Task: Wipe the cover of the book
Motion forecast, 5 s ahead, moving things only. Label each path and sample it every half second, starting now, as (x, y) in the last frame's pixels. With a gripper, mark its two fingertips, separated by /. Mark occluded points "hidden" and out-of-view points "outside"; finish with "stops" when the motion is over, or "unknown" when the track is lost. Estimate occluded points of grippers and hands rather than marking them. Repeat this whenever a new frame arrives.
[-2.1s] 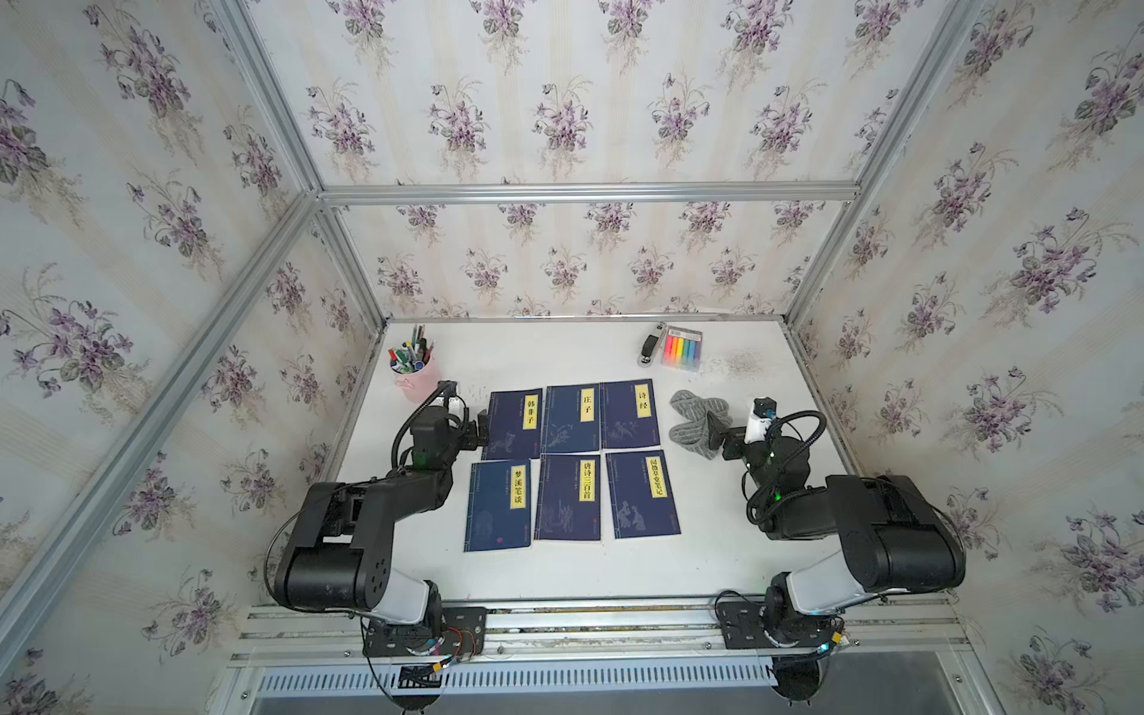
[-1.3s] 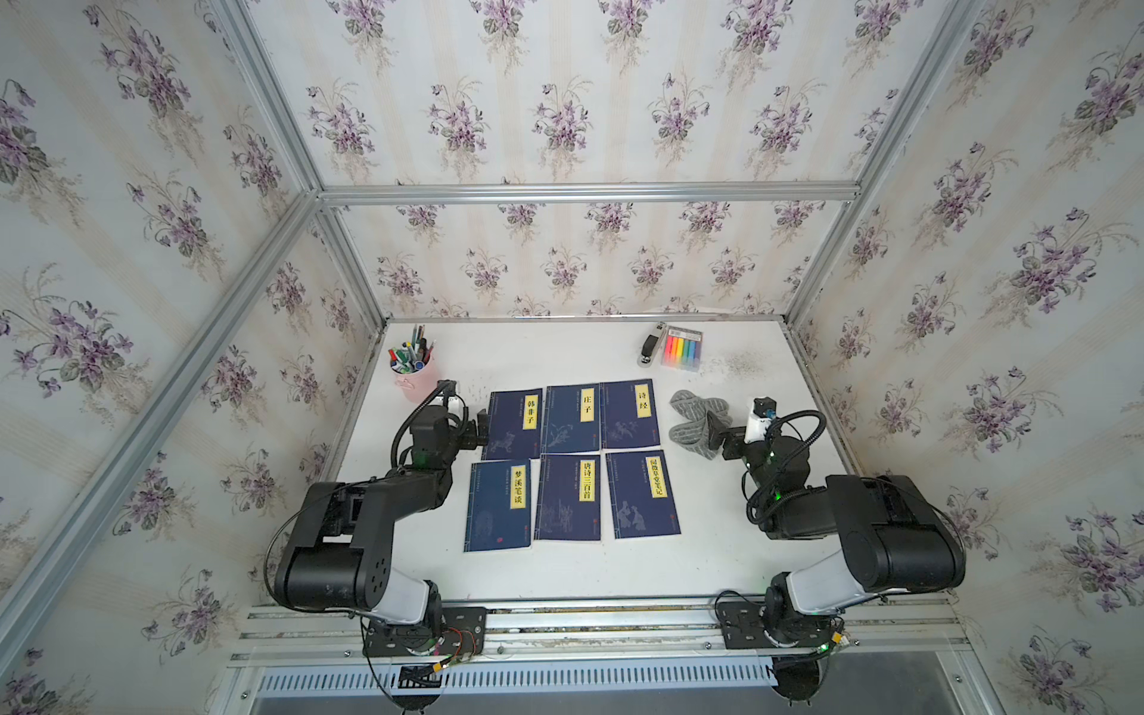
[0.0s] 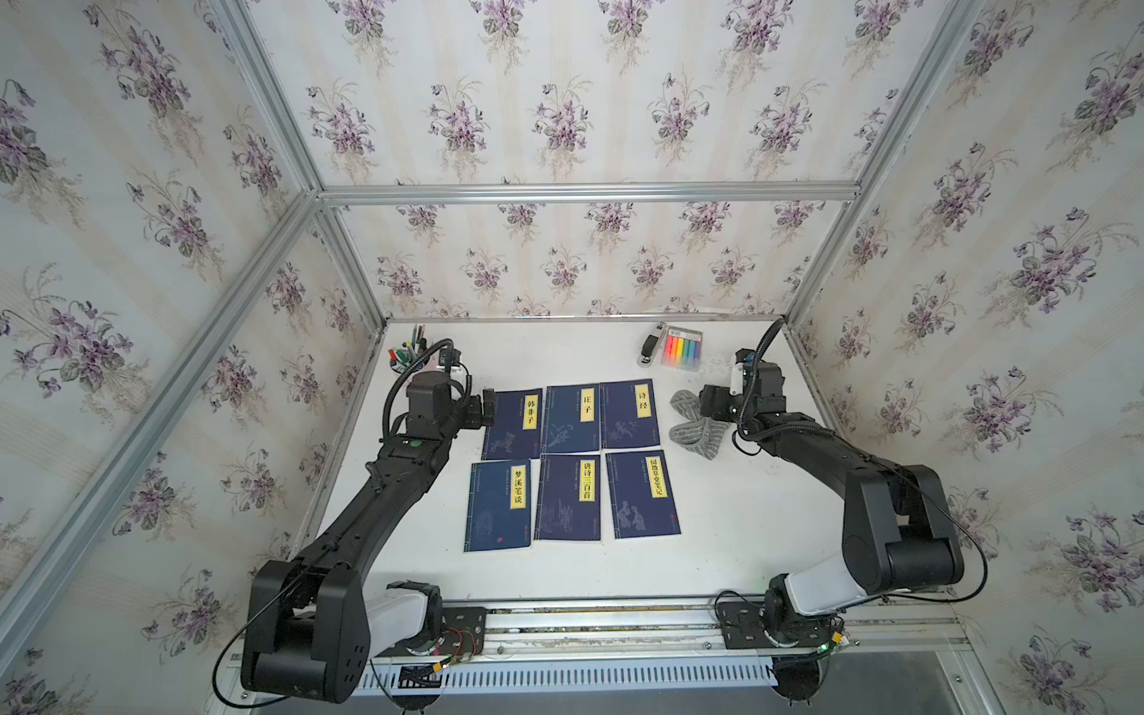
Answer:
grey cloth: (699, 424) (699, 424) (697, 424) (695, 419) (681, 409) (633, 384) (595, 391) (593, 402) (587, 410) (567, 410) (547, 411)
navy book with yellow label: (513, 424) (513, 424) (513, 424) (513, 424) (513, 424) (513, 424) (513, 424) (522, 426) (536, 431) stops
robot's left gripper: (448, 390)/(492, 392) (454, 403)/(498, 405) (456, 406)/(499, 408) (457, 407)/(500, 409) (463, 413)/(505, 414) (464, 417)/(498, 412) (483, 422)/(505, 416) (494, 433)/(514, 427) (511, 443)/(530, 437) (496, 411)/(510, 407) (501, 414)/(511, 411)
robot's right gripper: (703, 394)/(738, 398) (692, 411)/(724, 416) (687, 424)/(718, 427) (701, 423)/(706, 424) (686, 405)/(687, 405) (641, 383)/(643, 382) (600, 389)/(601, 388) (602, 401)/(603, 400) (601, 405)/(602, 405) (567, 408)/(567, 407) (547, 402)/(548, 401)

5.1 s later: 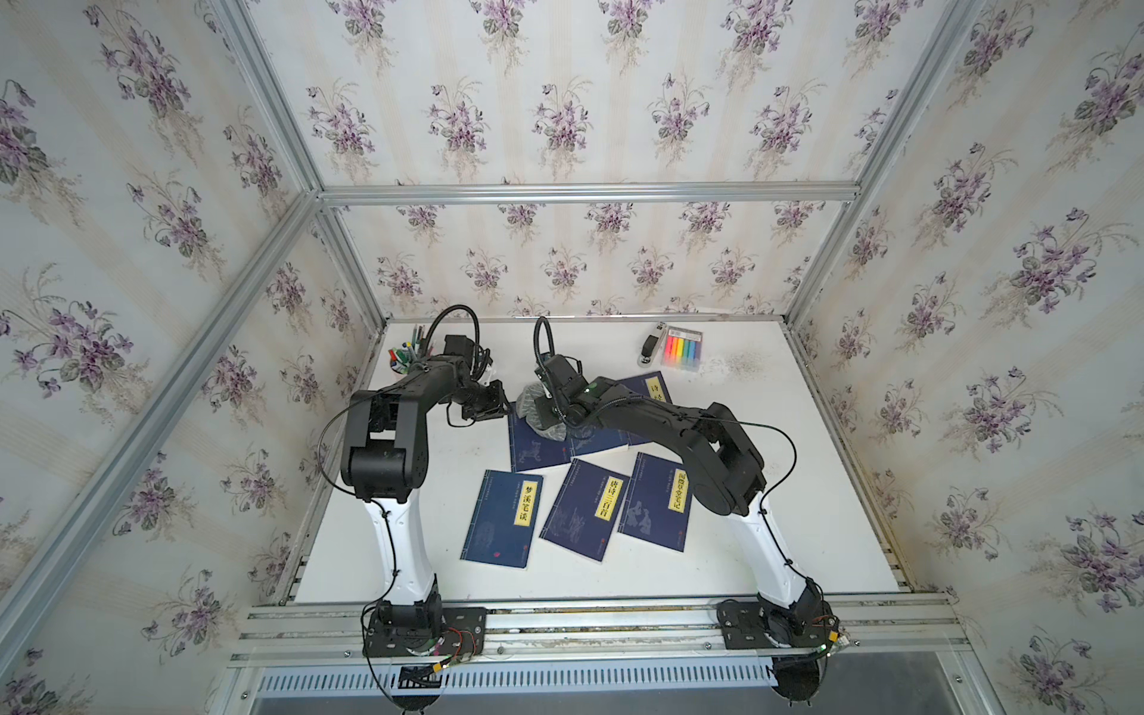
grey cloth: (542, 411) (546, 426) (546, 434) (550, 426) (547, 423) (548, 426) (552, 430) (553, 416) (556, 407) (560, 415) (562, 421)
navy book with yellow label: (536, 431) (536, 434) (535, 434) (539, 428) (542, 427) (545, 427) (548, 427) (551, 413) (553, 405) (555, 413) (558, 418)
robot's left gripper: (504, 414)/(513, 411) (511, 415)/(514, 413) (508, 420)/(519, 415) (504, 441)/(511, 438) (508, 441)/(517, 437) (519, 439)/(527, 436) (521, 439)/(528, 436) (524, 438)/(531, 435) (520, 435)/(532, 431) (511, 378)/(530, 375) (528, 387)/(535, 387)
robot's right gripper: (547, 406)/(548, 406) (553, 431)/(554, 431) (555, 440)/(557, 440) (554, 427)/(555, 427) (552, 417)/(553, 417) (552, 429)/(553, 428) (561, 441)/(563, 441) (564, 411)/(564, 411) (563, 411)/(564, 411) (568, 422)/(569, 421) (567, 428)/(568, 427)

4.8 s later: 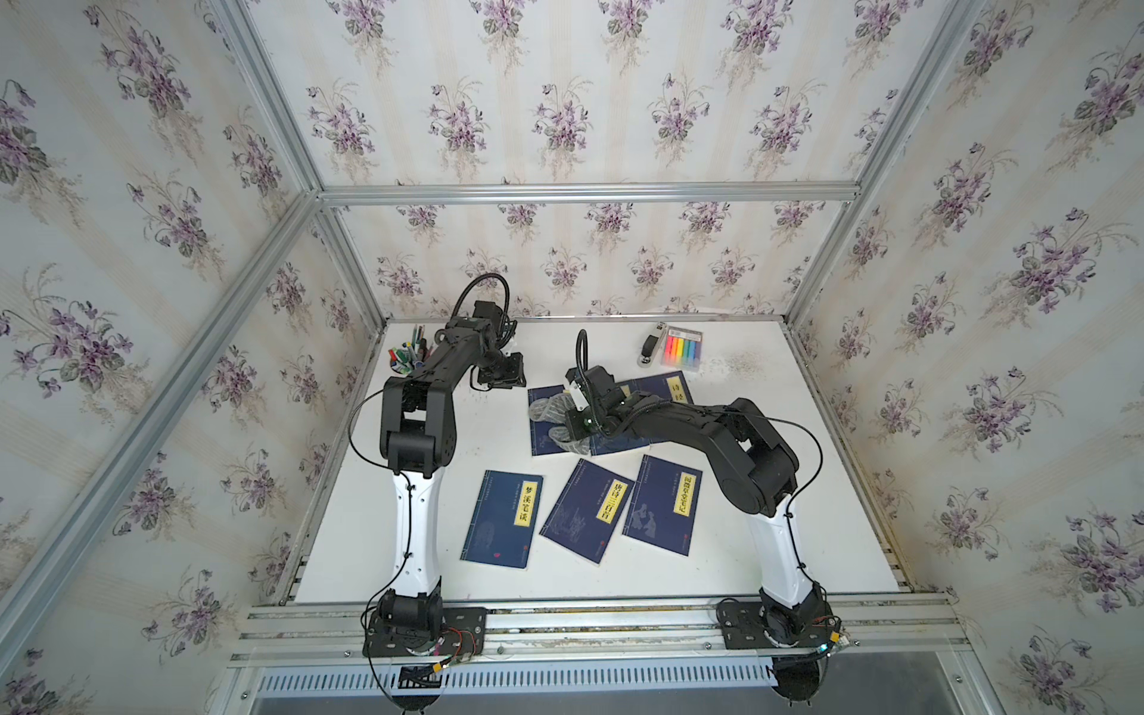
grey cloth: (563, 420) (561, 421) (560, 418) (559, 407) (558, 393) (567, 404) (568, 421) (560, 397) (560, 416) (553, 408) (547, 407)
robot's left gripper: (514, 386)/(526, 384) (532, 392)/(537, 392) stops
robot's right gripper: (569, 427)/(570, 426) (567, 429)/(568, 429) (569, 428)/(570, 428) (566, 406)/(567, 406) (565, 396)/(566, 396) (581, 416)/(582, 416) (578, 428)/(579, 428) (567, 402)/(568, 402) (569, 426)/(570, 426) (557, 409)/(558, 409) (555, 432)/(556, 432)

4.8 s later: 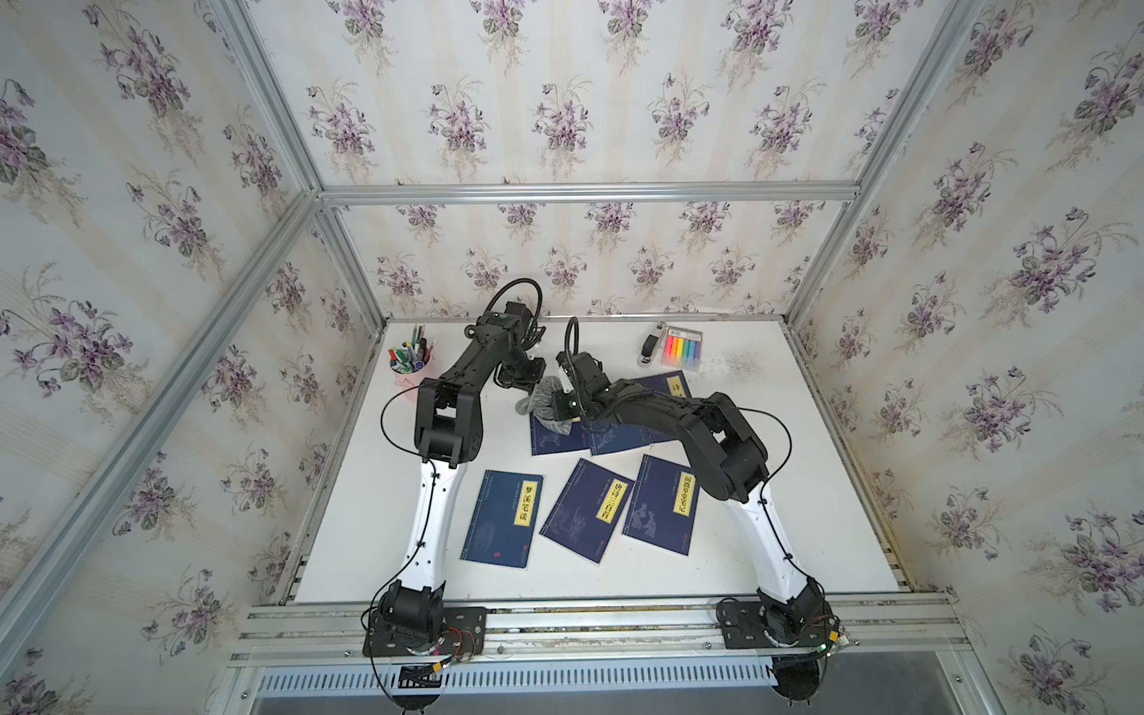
grey cloth: (551, 404) (542, 411) (537, 423) (527, 427) (530, 421) (544, 411) (558, 400) (559, 404) (557, 401) (552, 401) (543, 407)
robot's right gripper: (556, 411)/(556, 411) (549, 424)/(550, 424) (547, 422)/(548, 421) (536, 435)/(536, 434) (549, 436)/(549, 435) (568, 434)/(569, 434) (564, 402)/(565, 402) (572, 432)/(573, 431) (567, 408)/(568, 408) (556, 405)/(557, 405) (545, 411)/(545, 411)

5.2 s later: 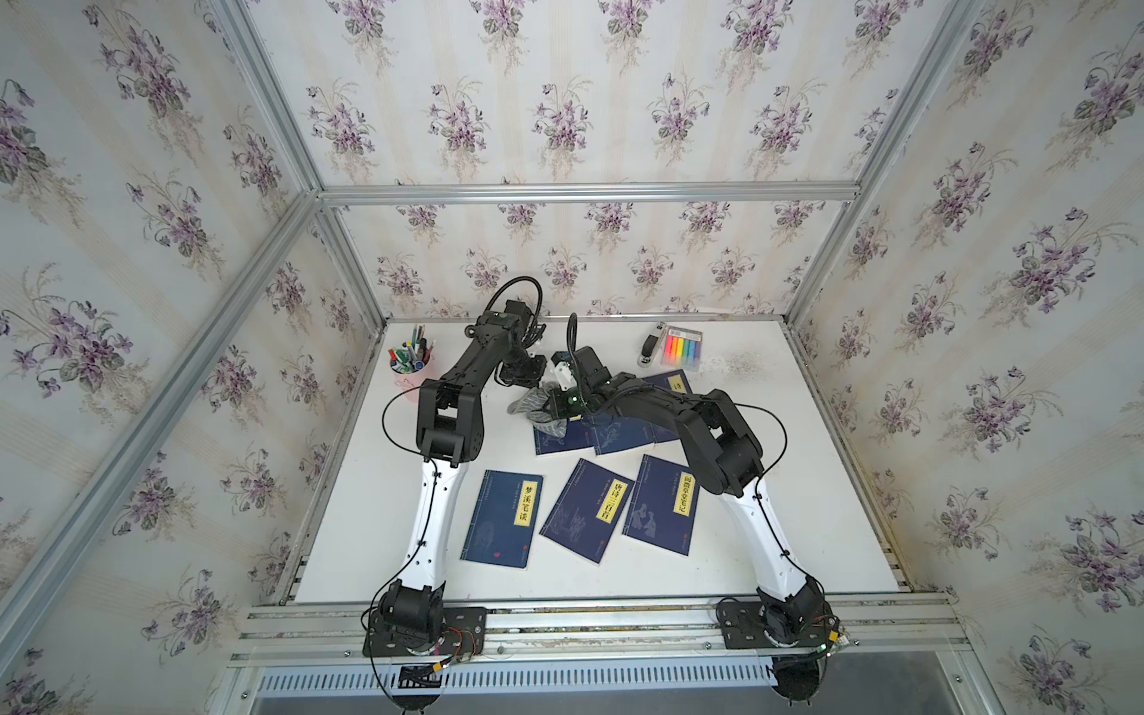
grey cloth: (542, 408) (570, 399) (552, 397) (541, 398) (540, 396) (550, 403) (550, 399) (549, 398) (558, 397) stops
robot's left gripper: (539, 394)/(539, 394) (539, 394)/(539, 394) (539, 394)/(539, 394) (539, 394)/(539, 394) (539, 392)/(539, 392) (539, 398)/(539, 398) (532, 388)/(532, 388) (530, 395)/(530, 395) (548, 438)/(548, 438) (554, 446)/(554, 446) (555, 447)/(555, 447)
robot's right gripper: (548, 410)/(549, 409) (577, 401)/(578, 401) (551, 402)/(552, 401) (542, 405)/(543, 405) (539, 402)/(540, 402) (553, 405)/(553, 405) (560, 400)/(561, 400) (553, 399)/(553, 399) (556, 397)/(557, 397) (553, 398)/(553, 398) (542, 399)/(543, 399)

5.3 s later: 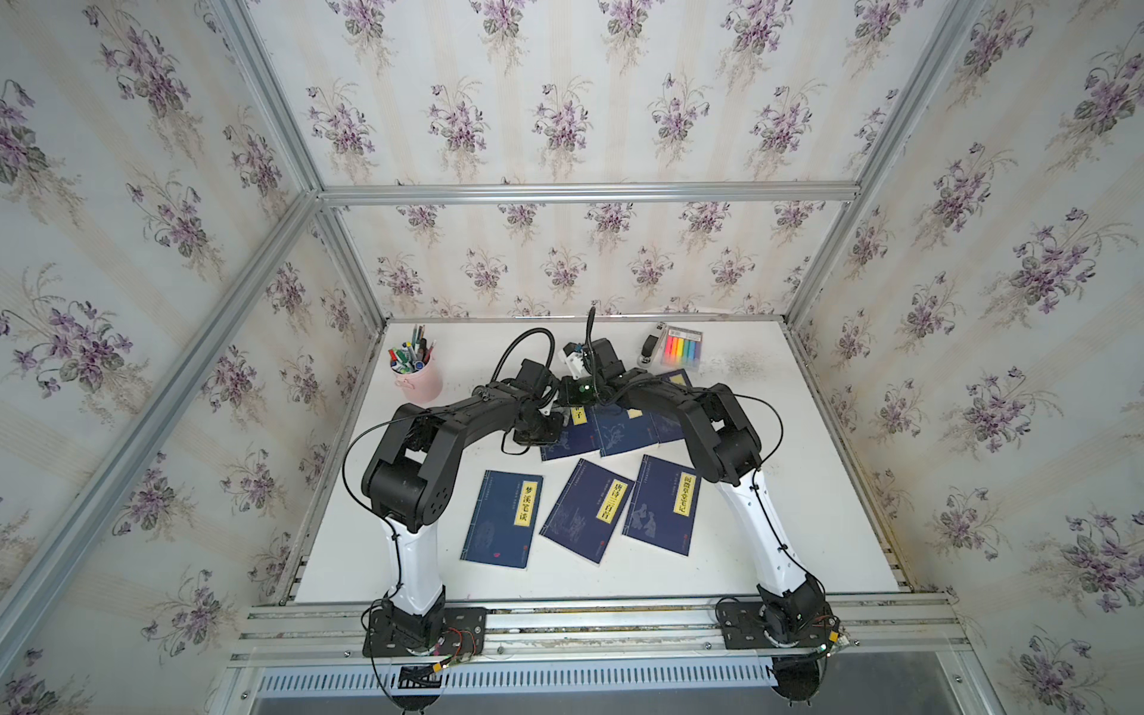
grey cloth: (558, 397) (595, 393) (623, 404) (647, 413) stops
navy book with yellow label: (567, 422) (572, 420) (572, 420) (572, 420) (571, 420) (567, 420) (532, 418) (509, 417) stops
robot's left gripper: (556, 446)/(556, 446) (561, 444)/(561, 444) (554, 432)/(554, 432) (579, 419)/(605, 424) (578, 422)/(604, 428) (571, 425)/(596, 431) (536, 423)/(561, 427) (514, 421)/(539, 423) (540, 407)/(569, 414) (571, 413)/(597, 419) (578, 410)/(604, 416)
robot's right gripper: (551, 398)/(552, 398) (597, 387)/(598, 388) (640, 388)/(641, 388) (656, 408)/(657, 408) (660, 413)/(661, 413) (659, 414)/(660, 414) (658, 414)/(659, 414) (658, 413)/(659, 413) (660, 399)/(661, 399) (661, 413)/(662, 413) (648, 420)/(649, 420)

